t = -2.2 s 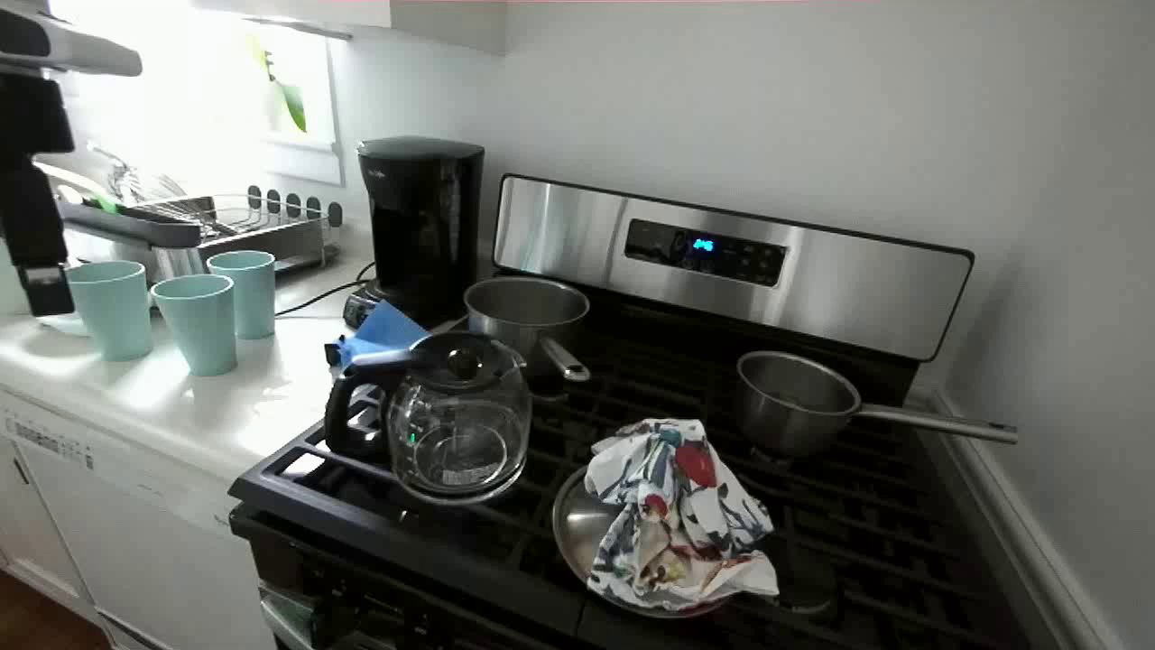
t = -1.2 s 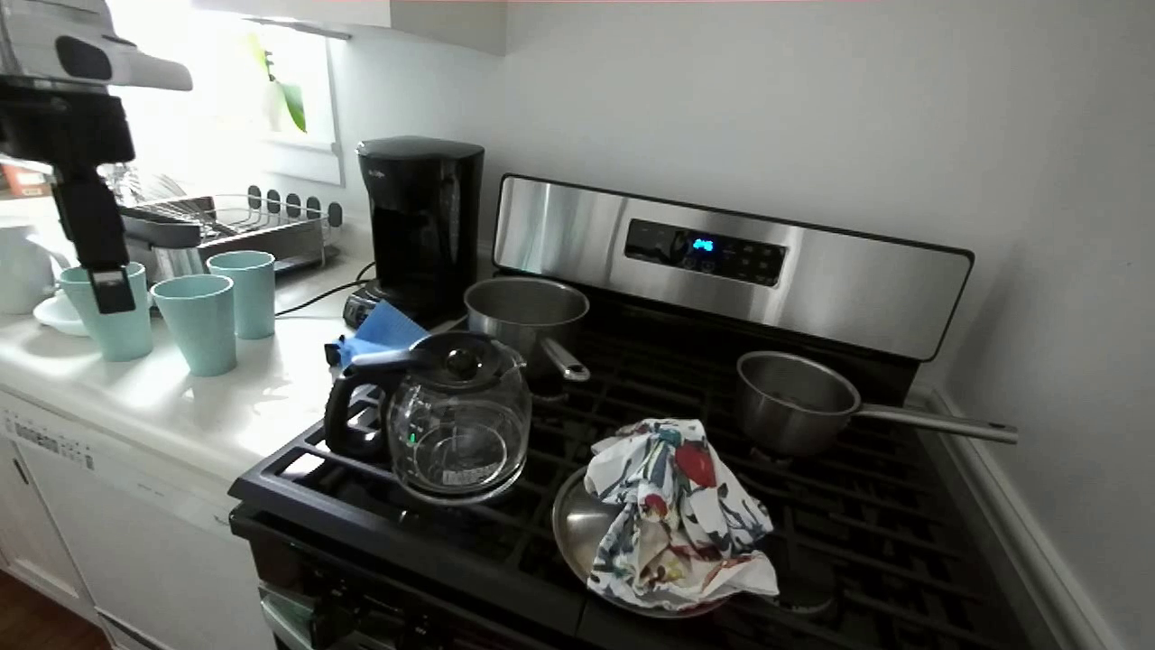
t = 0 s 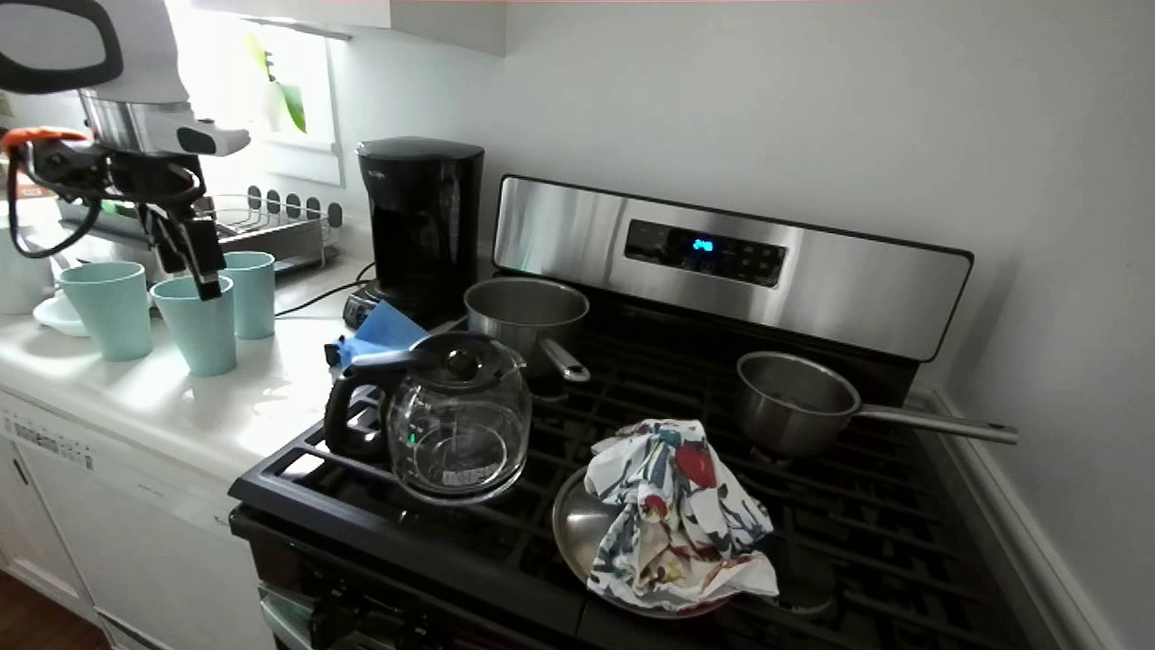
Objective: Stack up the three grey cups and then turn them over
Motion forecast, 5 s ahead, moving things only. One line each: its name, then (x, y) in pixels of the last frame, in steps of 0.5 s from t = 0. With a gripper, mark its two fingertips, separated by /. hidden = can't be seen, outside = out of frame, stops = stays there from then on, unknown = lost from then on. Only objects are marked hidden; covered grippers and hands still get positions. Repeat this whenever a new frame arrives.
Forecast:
pale teal cup: (199, 323) (199, 323) (201, 324) (205, 311) (181, 263) (129, 215) (101, 222) (81, 233) (98, 267) (108, 300) (109, 300)
gripper: (211, 300)/(179, 275) (226, 323)/(198, 300) (219, 333)/(209, 323) (220, 319)/(219, 318) (205, 261)/(203, 260) (132, 195)/(130, 193) (87, 201)/(84, 199) (107, 226)/(105, 224) (128, 250)/(124, 249) (159, 260)/(125, 251) (168, 284)/(114, 269)

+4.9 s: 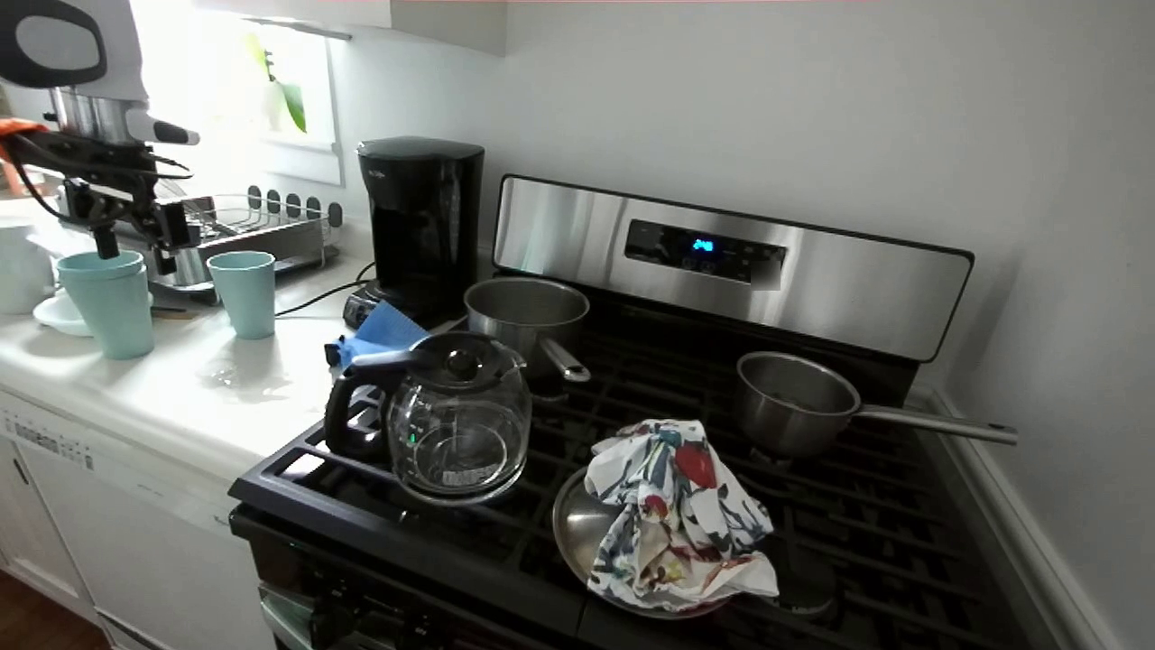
pale teal cup: (108, 300) (112, 299) (139, 297) (156, 301) (174, 290) (205, 273) (226, 248) (226, 208) (217, 202) (217, 214) (224, 238)
pale teal cup: (112, 309) (115, 309) (140, 308) (160, 312) (178, 301) (208, 284) (229, 259) (229, 219) (220, 212) (220, 223) (227, 247)
gripper: (167, 274)/(113, 260) (166, 301)/(133, 291) (177, 295)/(170, 293) (180, 289)/(177, 288) (193, 279)/(190, 277) (228, 264)/(225, 262) (243, 239)/(241, 238) (242, 197)/(239, 195) (220, 172)/(217, 170) (233, 203)/(230, 201) (241, 232)/(238, 230)

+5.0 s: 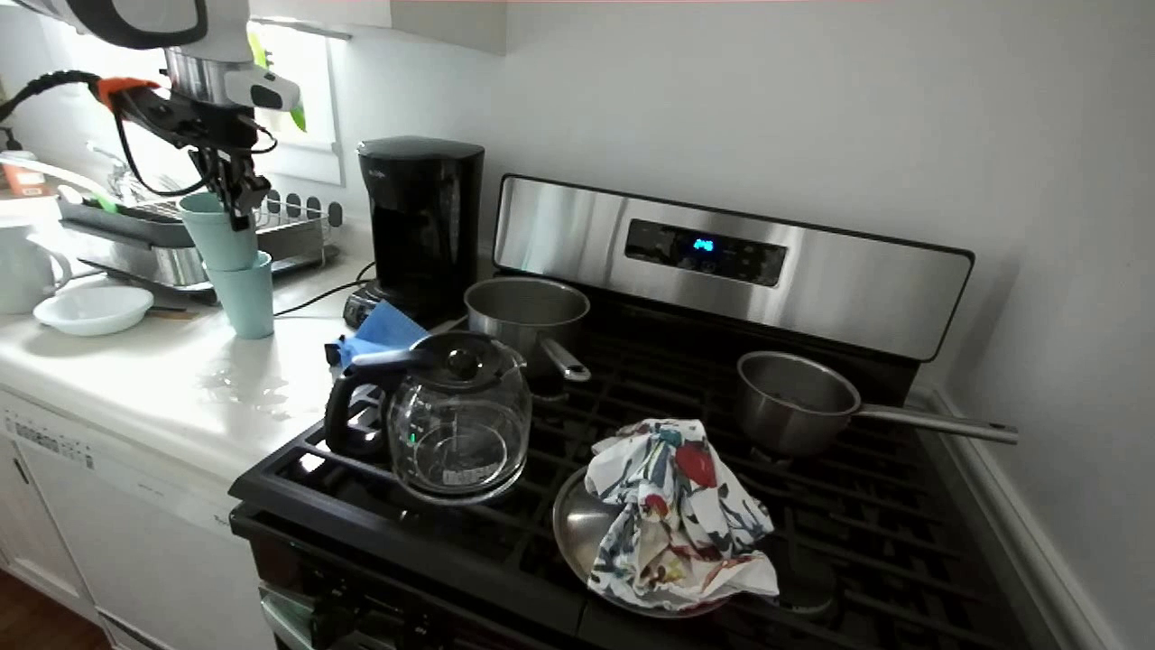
pale teal cup: (224, 238) (239, 255) (242, 264) (245, 273) (247, 280) (247, 280) (254, 280) (265, 282) (272, 291) (278, 294) (284, 303)
pale teal cup: (227, 247) (243, 264) (245, 273) (247, 282) (249, 289) (249, 289) (256, 289) (267, 291) (276, 300) (283, 301) (291, 308)
pale teal cup: (244, 294) (252, 296) (252, 297) (251, 297) (251, 298) (251, 298) (257, 297) (269, 299) (281, 308) (290, 308) (298, 314)
gripper: (241, 232)/(238, 230) (257, 247)/(255, 245) (263, 253)/(252, 248) (267, 254)/(241, 235) (269, 257)/(236, 234) (276, 282)/(247, 258) (279, 294)/(266, 282) (288, 293)/(285, 291) (294, 288)/(290, 288) (306, 285)/(302, 287) (312, 292)/(300, 300)

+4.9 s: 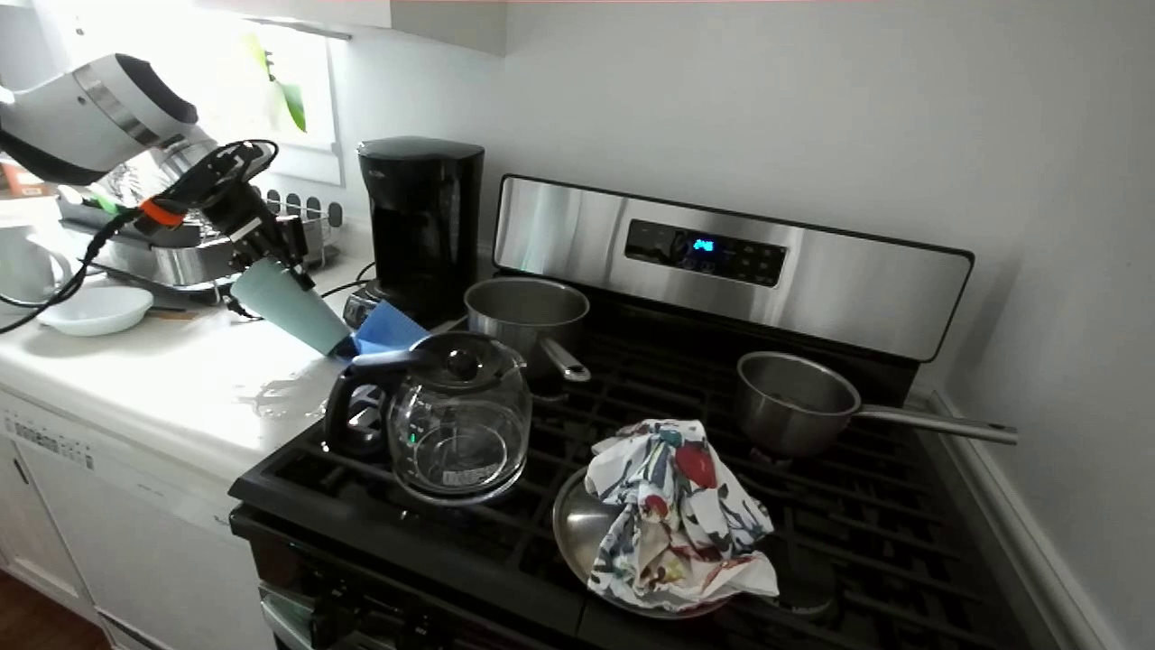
pale teal cup: (283, 302) (285, 313) (284, 321) stops
pale teal cup: (291, 307) (292, 317) (292, 325) stops
gripper: (311, 289)/(302, 296) (316, 293)/(285, 310) (308, 297)/(268, 310) (304, 292)/(271, 288) (311, 289)/(290, 274) (309, 310)/(306, 287) (298, 338)/(315, 308) (316, 351)/(337, 318) (318, 360)/(334, 335) (318, 360)/(333, 335) (325, 353)/(339, 329)

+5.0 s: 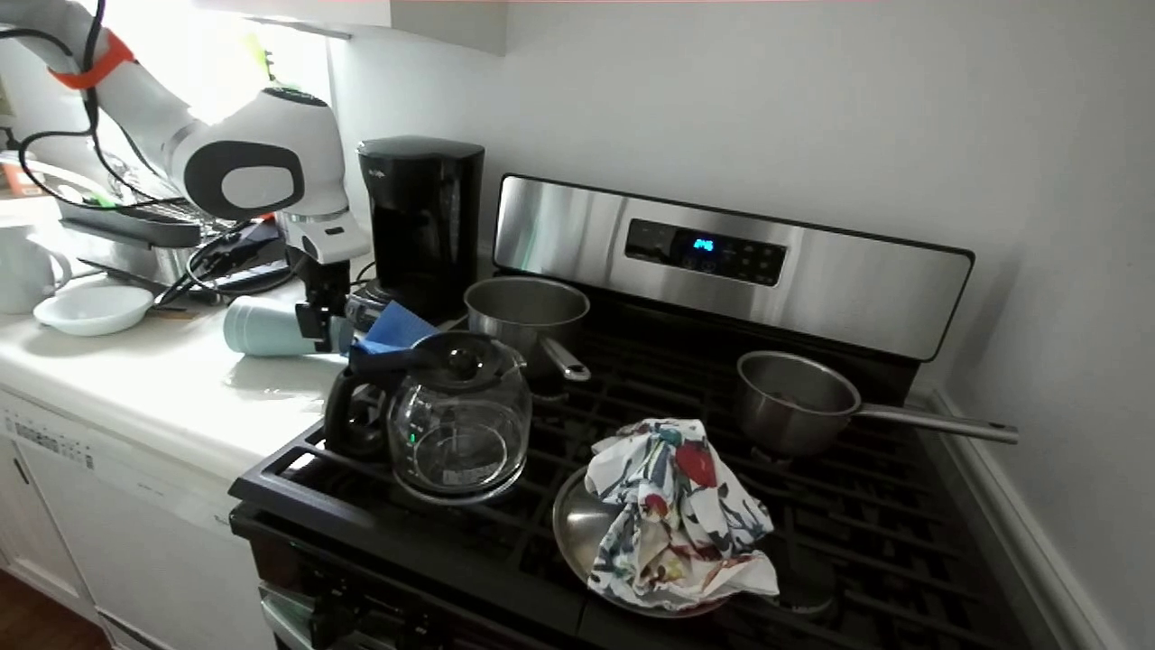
pale teal cup: (278, 327) (287, 328) (296, 329) (294, 326) (293, 324) (294, 322) (289, 324) (297, 325) (304, 327) (310, 329) (314, 330)
pale teal cup: (287, 329) (296, 327) (305, 325) (302, 322) (300, 318) (300, 315) (296, 318) (302, 318) (306, 320) stops
gripper: (325, 353)/(339, 329) (341, 342)/(351, 319) (349, 329)/(356, 309) (341, 312)/(347, 296) (336, 301)/(343, 290) (335, 291)/(342, 283) (329, 295)/(335, 289) (329, 284)/(337, 282) (317, 282)/(328, 281) (312, 285)/(326, 283) (301, 292)/(320, 286)

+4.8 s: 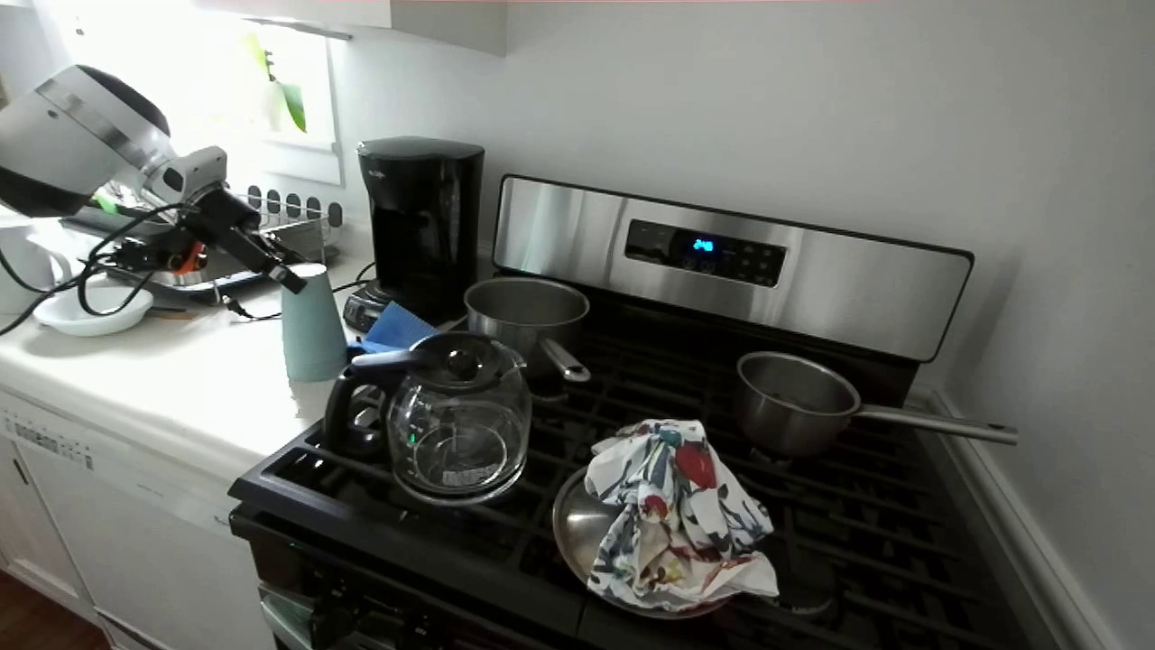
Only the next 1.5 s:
gripper: (304, 289)/(323, 286) (299, 283)/(317, 272) (291, 239)/(301, 225) (260, 209)/(265, 192)

